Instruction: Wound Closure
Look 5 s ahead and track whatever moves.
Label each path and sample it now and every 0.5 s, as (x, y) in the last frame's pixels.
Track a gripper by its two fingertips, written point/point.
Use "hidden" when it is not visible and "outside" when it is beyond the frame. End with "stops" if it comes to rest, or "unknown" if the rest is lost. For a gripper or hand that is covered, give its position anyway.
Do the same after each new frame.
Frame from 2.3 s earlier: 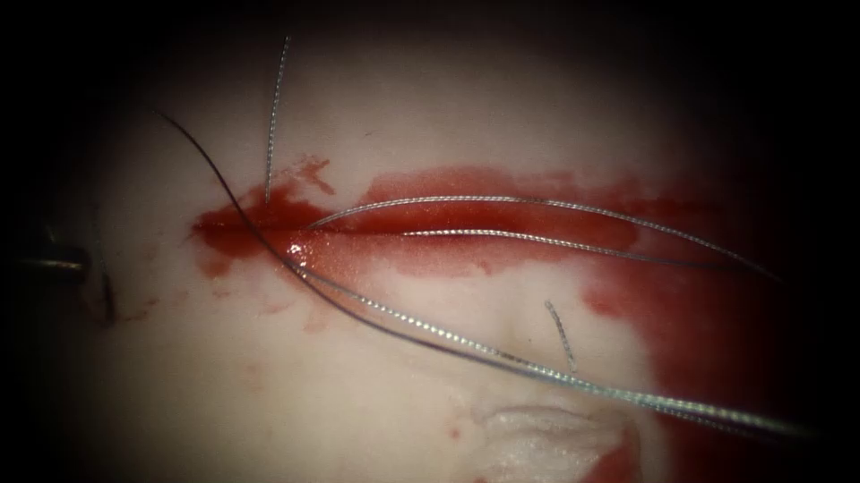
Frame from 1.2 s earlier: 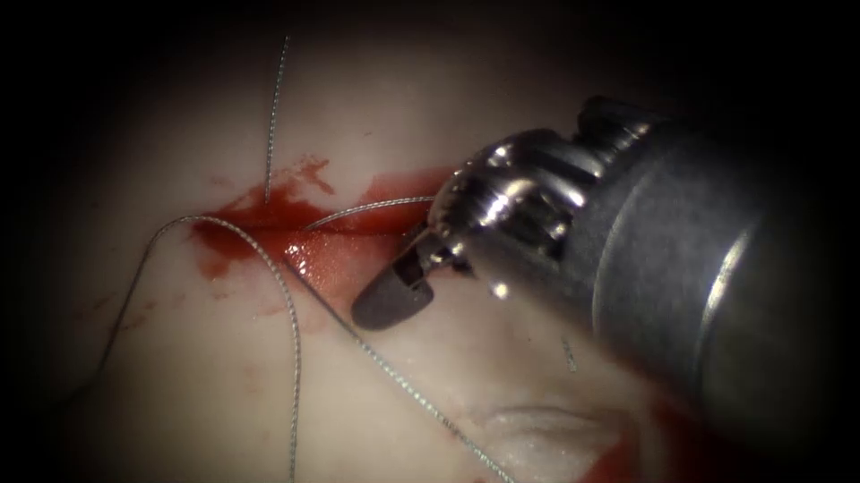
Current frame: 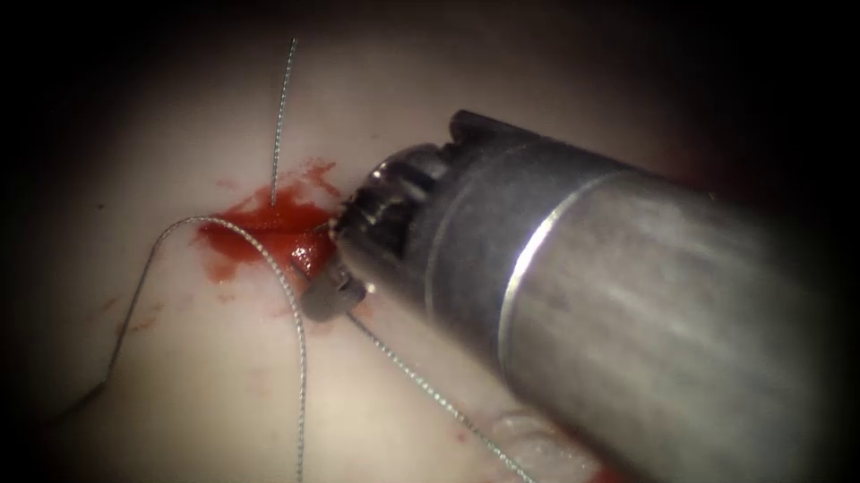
braided suture thread: (306, 288) (343, 284) (380, 279) (413, 275) (414, 274) (402, 269) stops
curved metal needle: (78, 404) (88, 381) (97, 358) (109, 345) (97, 321) (64, 267) hidden hidden hidden hidden hidden
left gripper: outside outside outside outside outside outside outside outside (78, 158)/(95, 377) (91, 160)/(111, 390) (101, 161)/(120, 399)
right gripper: (309, 311)/(336, 241) (448, 333)/(466, 285) (587, 355)/(595, 329) (717, 371)/(717, 362) (782, 369)/(782, 362) outside outside outside (628, 268)/(658, 186) (489, 298)/(509, 236) (462, 301)/(465, 288)

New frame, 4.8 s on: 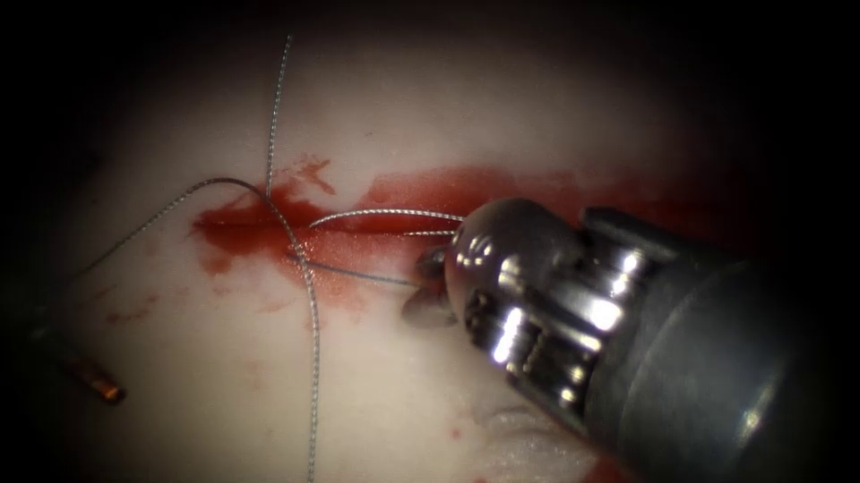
braided suture thread: (396, 271) (400, 269) (407, 264) (410, 266) (410, 268) (410, 268) (410, 268) (410, 268) (420, 265) (439, 253) (450, 244)
left gripper: (99, 161)/(120, 397) (103, 162)/(121, 401) (105, 163)/(123, 401) (106, 164)/(124, 400) (107, 164)/(125, 401) (174, 177)/(180, 383) (285, 199)/(270, 353) (275, 131)/(273, 252) (149, 227)/(148, 285) (48, 303)/(48, 311) outside
right gripper: (406, 315)/(419, 266) (623, 326)/(626, 313) outside outside (481, 325)/(497, 220) (458, 329)/(470, 227) (421, 335)/(426, 237) (423, 335)/(429, 240) (424, 338)/(430, 242) stops

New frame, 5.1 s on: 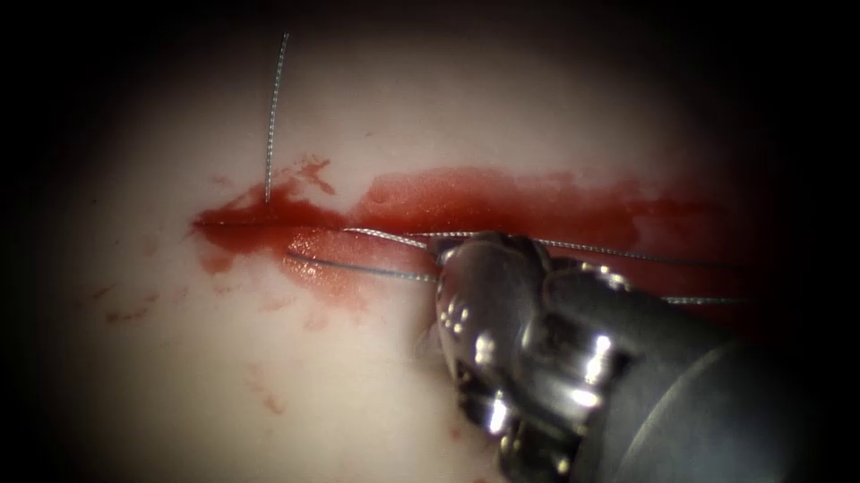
braided suture thread: (450, 244) (450, 244) (450, 244) (450, 244) (460, 251) (470, 258) (433, 237) (403, 217) (403, 201) stops
left gripper: outside outside outside (211, 189)/(219, 394) (217, 201)/(225, 402) (223, 213)/(231, 409) (228, 217)/(236, 411) (230, 220)/(239, 412) (224, 219)/(233, 411) stops
right gripper: (422, 343)/(429, 247) (417, 335)/(426, 236) (413, 326)/(423, 225) (408, 318)/(421, 215) (521, 372)/(529, 314) (633, 425)/(637, 413) outside outside outside outside (281, 330)/(303, 233)

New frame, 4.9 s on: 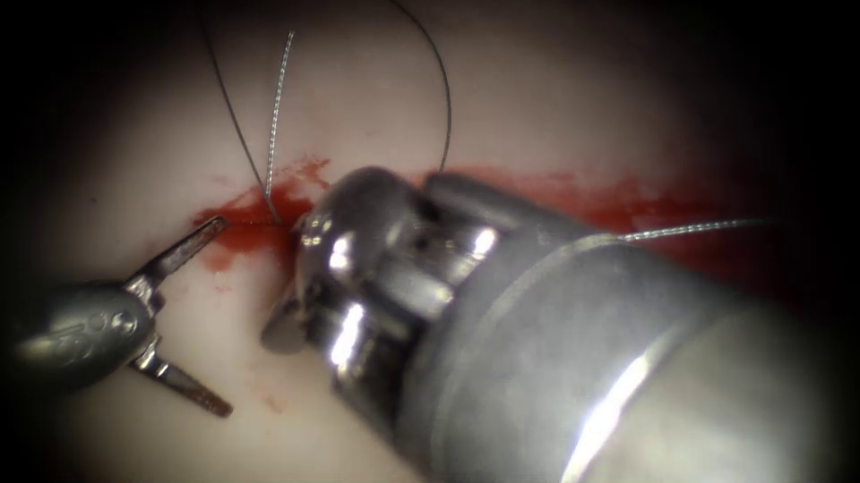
braided suture thread: (400, 197) (400, 195) (404, 200) (407, 197) (407, 200) (406, 215) stops
right gripper: (267, 341)/(293, 231) (336, 286)/(345, 244) (448, 278)/(451, 266) outside outside outside outside outside (631, 338)/(675, 242) (386, 363)/(396, 266) (349, 319)/(352, 271)

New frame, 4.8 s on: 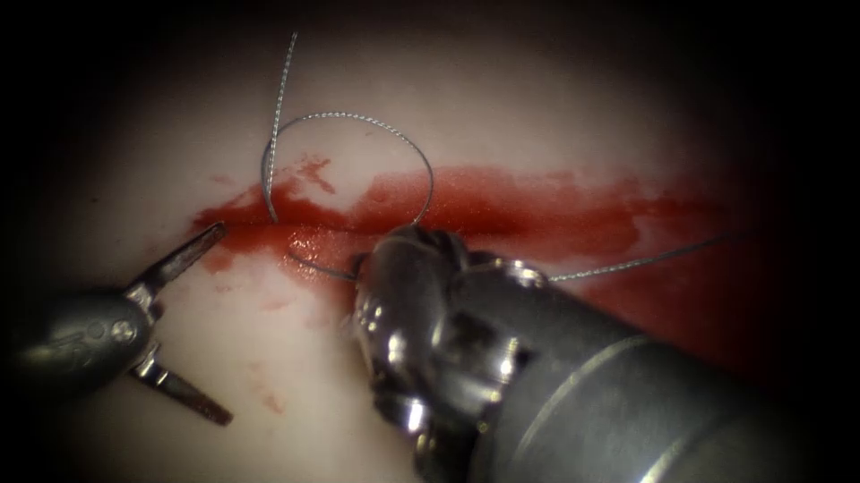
braided suture thread: (403, 219) (403, 221) (410, 235) (447, 246) (483, 257) (490, 259) (496, 260) (499, 260) (500, 269) (501, 280) (503, 289)
left gripper: (223, 227)/(230, 420) (223, 228)/(230, 421) (223, 229)/(231, 423) (224, 230)/(232, 423) (224, 231)/(232, 424) (225, 231)/(232, 424) (226, 231)/(232, 424) (226, 231)/(234, 424) (208, 191)/(222, 380) (218, 178)/(231, 317) (251, 188)/(256, 248)
right gripper: (352, 335)/(355, 263) (345, 295)/(348, 283) (555, 295)/(556, 282) outside outside outside outside outside outside outside outside

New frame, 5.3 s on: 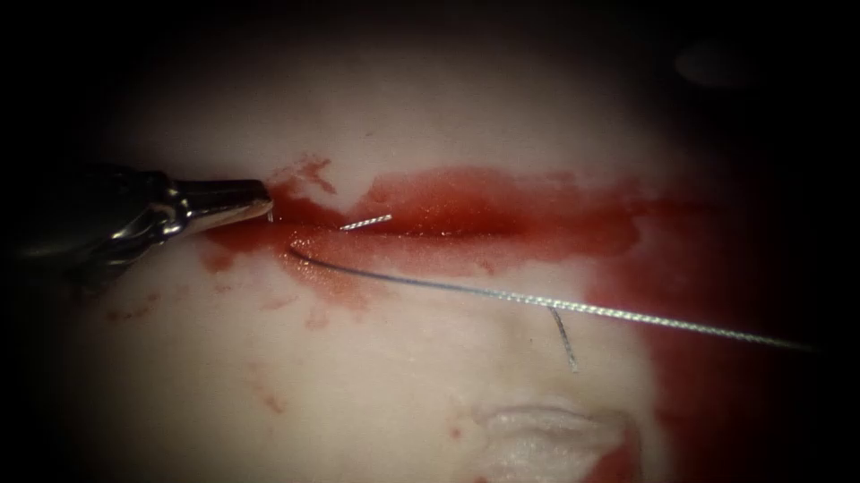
braided suture thread: (504, 295) (459, 346) (423, 387) stops
left gripper: (270, 195)/(271, 207) (302, 230)/(304, 240) (327, 260)/(330, 269) (325, 269)/(327, 278) stops
right gripper: (677, 60)/(705, 81) (497, 72)/(518, 86) (343, 89)/(365, 102) (293, 122)/(343, 150) (262, 142)/(307, 171) (243, 174)/(291, 199) (233, 202)/(274, 221) (240, 200)/(251, 213) (242, 172)/(264, 189) (230, 157)/(278, 184) (216, 185)/(265, 210)

